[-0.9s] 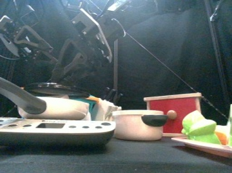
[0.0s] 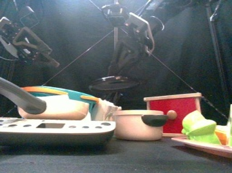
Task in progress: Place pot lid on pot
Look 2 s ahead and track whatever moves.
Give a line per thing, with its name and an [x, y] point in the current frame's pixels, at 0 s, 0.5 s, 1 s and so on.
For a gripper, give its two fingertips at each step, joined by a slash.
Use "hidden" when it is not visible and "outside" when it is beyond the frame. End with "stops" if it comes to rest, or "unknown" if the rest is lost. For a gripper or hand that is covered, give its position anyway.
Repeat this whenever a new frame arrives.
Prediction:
black pot lid: [114, 84] [131, 102] [136, 104] [136, 104] [137, 106]
right gripper: [113, 76]/[111, 75] [128, 95]/[125, 94] [133, 98]/[130, 96] [133, 98]/[130, 96] [134, 100]/[132, 99]

